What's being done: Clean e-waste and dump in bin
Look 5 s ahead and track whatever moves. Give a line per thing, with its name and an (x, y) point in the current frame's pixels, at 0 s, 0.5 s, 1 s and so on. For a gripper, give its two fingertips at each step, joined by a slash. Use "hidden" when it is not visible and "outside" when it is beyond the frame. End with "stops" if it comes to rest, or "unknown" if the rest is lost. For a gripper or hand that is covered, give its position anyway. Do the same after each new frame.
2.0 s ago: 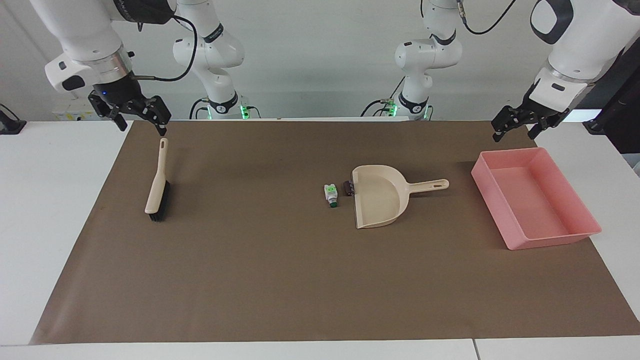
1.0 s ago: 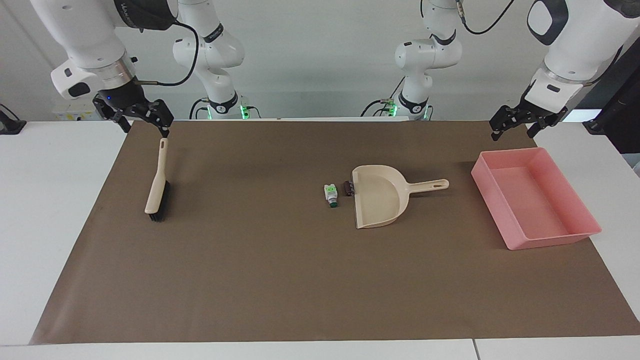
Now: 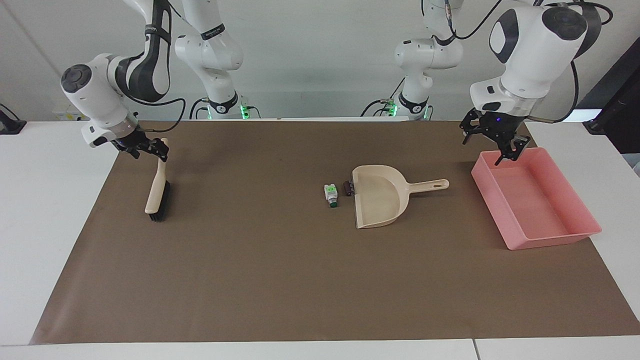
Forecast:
beige hand brush: (158, 185) (158, 185) (158, 185) (158, 185) (155, 186) (171, 184) (229, 179) (282, 175) (308, 182) (330, 180) (354, 174)
green and white push-button switch: (331, 195) (331, 195) (331, 195) (331, 195) (331, 195) (331, 195) (331, 195) (331, 195) (332, 195) (341, 193) (365, 186)
small black electronic part: (348, 188) (348, 188) (348, 188) (348, 188) (342, 192) (341, 193) (341, 193) (341, 193) (342, 193) (351, 193) (380, 190)
robot's left gripper: (467, 143)/(497, 162) (436, 160)/(450, 182) (421, 170)/(431, 191) (415, 174)/(424, 193) (417, 183)/(420, 191) (424, 180)/(428, 188) (423, 180)/(426, 187) (421, 180)/(423, 187) (418, 179)/(420, 187) (414, 178)/(416, 186) (412, 181)/(414, 188)
robot's right gripper: (137, 157)/(163, 160) (143, 158)/(168, 159) (149, 160)/(171, 160) (153, 161)/(169, 161) (159, 162)/(166, 162) (169, 158)/(176, 158) (225, 150)/(232, 149) (274, 147)/(281, 146) (303, 156)/(310, 156) (320, 156)/(327, 155) (351, 149)/(358, 147)

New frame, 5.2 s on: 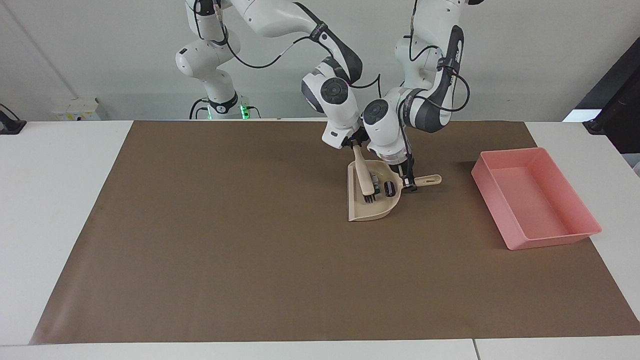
beige hand brush: (363, 172) (333, 156) (262, 167) (193, 183) (161, 192) stops
beige dustpan: (380, 189) (384, 190) (410, 187) (457, 178) (522, 166) (568, 167) (584, 170) (585, 170) (576, 165) (521, 170) (443, 181)
green and white push-button switch: (374, 184) (376, 183) (401, 180) (448, 171) (512, 158) (556, 157) (544, 171) (510, 189) stops
small black electronic part: (390, 189) (392, 190) (418, 187) (466, 179) (532, 165) (575, 164) (583, 167) hidden hidden hidden hidden
robot's left gripper: (412, 182)/(413, 189) (415, 183)/(416, 190) (437, 182)/(440, 190) (503, 172)/(507, 180) (559, 155)/(565, 163) (623, 151)/(629, 159) (637, 147)/outside (639, 138)/outside (633, 128)/outside (573, 152)/(578, 160) (486, 169)/(488, 177)
robot's right gripper: (353, 148)/(359, 146) (329, 130)/(336, 129) (256, 134)/(264, 134) (185, 150)/(193, 150) (163, 166)/(171, 165) (164, 168)/(172, 167) (161, 167)/(175, 167) (130, 174)/(161, 173) (121, 140)/(156, 145) (125, 126)/(161, 129) (131, 126)/(167, 129)

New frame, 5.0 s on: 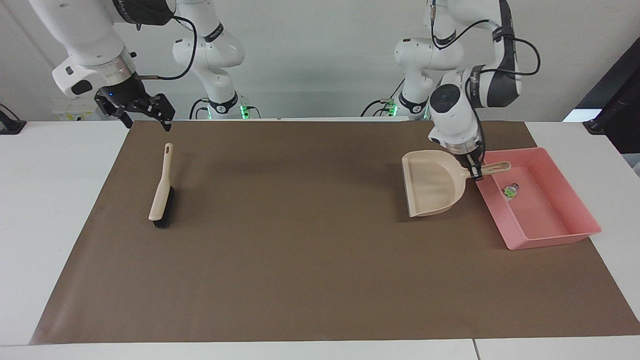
beige dustpan: (439, 181) (400, 182) (392, 184) stops
robot's left gripper: (482, 170)/(485, 178) (434, 177)/(435, 184) (427, 182)/(427, 190) (436, 163)/(449, 181) (453, 154)/(482, 158) (493, 149)/(524, 144) (513, 135)/(545, 127) (514, 136)/(547, 129) (497, 136)/(530, 132) (494, 133)/(528, 133) (489, 130)/(522, 132)

